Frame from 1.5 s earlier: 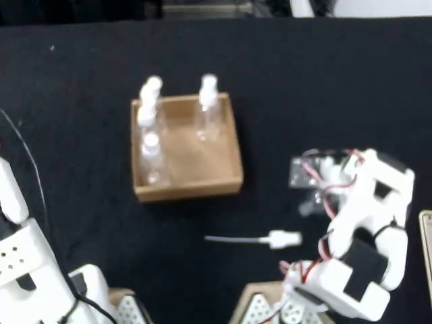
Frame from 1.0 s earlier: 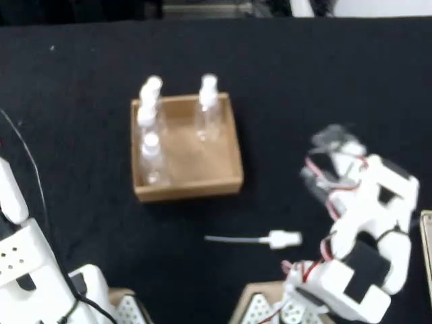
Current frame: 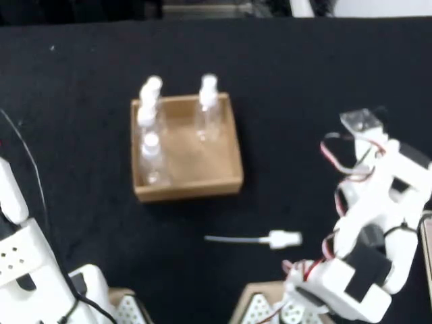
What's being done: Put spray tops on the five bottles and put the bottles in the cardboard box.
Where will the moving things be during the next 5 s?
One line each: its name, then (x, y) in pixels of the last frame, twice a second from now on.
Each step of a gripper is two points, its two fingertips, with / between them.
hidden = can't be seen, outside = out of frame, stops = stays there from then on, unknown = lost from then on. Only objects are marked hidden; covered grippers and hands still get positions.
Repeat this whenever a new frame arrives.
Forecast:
left gripper: outside outside outside (88, 40)/(146, 39) (213, 145)/(245, 162) (270, 215)/(282, 239) (281, 227)/(290, 253) (286, 229)/(293, 254) (285, 235)/(290, 249) (276, 202)/(283, 215) (215, 120)/(234, 134)
right gripper: (342, 184)/(365, 180) (347, 174)/(370, 174) (351, 164)/(375, 168) (371, 152)/(395, 159) outside outside outside outside outside outside outside

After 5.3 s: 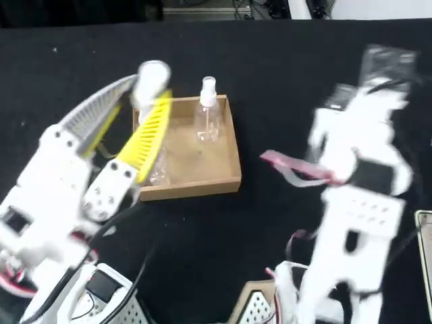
white spray top with tube: (149, 93) (145, 80) (154, 73) (179, 76) (195, 84) (207, 91) (219, 99) (217, 130) (229, 119) (215, 119) (211, 122)
clear plastic bottle: hidden hidden (221, 145) (219, 149) (219, 149) (219, 149) (219, 149) (219, 149) (225, 142) (215, 141) (211, 143)
left gripper: (138, 74)/(170, 90) (123, 65)/(154, 70) (129, 56)/(158, 56) (160, 53)/(186, 56) (180, 58)/(205, 63) (195, 65)/(220, 70) (211, 71)/(234, 78) (185, 80)/(230, 94) (41, 88)/(81, 74) (44, 126)/(76, 110) (50, 144)/(79, 128)
right gripper: (333, 99)/(363, 103) (251, 122)/(280, 114) (200, 137)/(230, 123) (198, 140)/(228, 126) (198, 140)/(228, 126) (198, 140)/(228, 126) (198, 140)/(228, 126) (198, 140)/(228, 126) (203, 126)/(240, 115) (195, 129)/(226, 119) (192, 130)/(221, 121)

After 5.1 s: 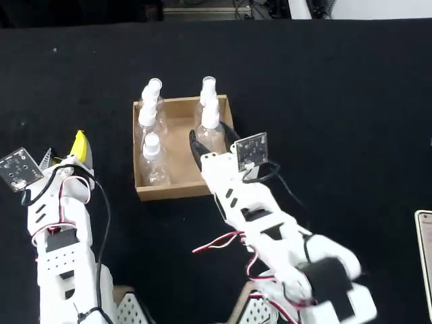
white spray top with tube: (211, 122) (209, 124) (209, 126) (212, 124) (215, 124) (217, 126) (221, 138) stops
clear plastic bottle: (211, 143) (209, 144) (209, 145) (212, 144) (216, 144) (217, 146) (220, 155) stops
left gripper: (51, 147)/(80, 130) (52, 149)/(80, 132) (52, 150)/(80, 133) (51, 151)/(80, 133) (51, 151)/(80, 133) (51, 151)/(80, 133) (51, 151)/(80, 133) (51, 151)/(80, 133) (52, 151)/(77, 136) (56, 151)/(73, 140) (61, 147)/(72, 142)
right gripper: (192, 130)/(220, 122) (191, 132)/(219, 124) (190, 134)/(218, 126) (193, 132)/(221, 124) (197, 131)/(226, 121) (197, 131)/(232, 121) (198, 131)/(245, 120) (198, 122)/(249, 111) (201, 113)/(255, 101) (219, 124)/(267, 113) (252, 160)/(278, 154)

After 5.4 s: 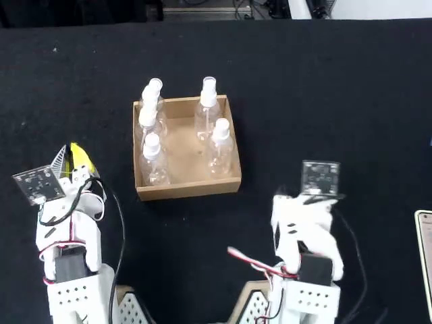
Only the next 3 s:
left gripper: (66, 144)/(72, 143) (80, 174)/(86, 173) (91, 197)/(98, 197) stops
right gripper: (279, 188)/(286, 186) (287, 193)/(294, 192) (294, 196)/(301, 196) stops

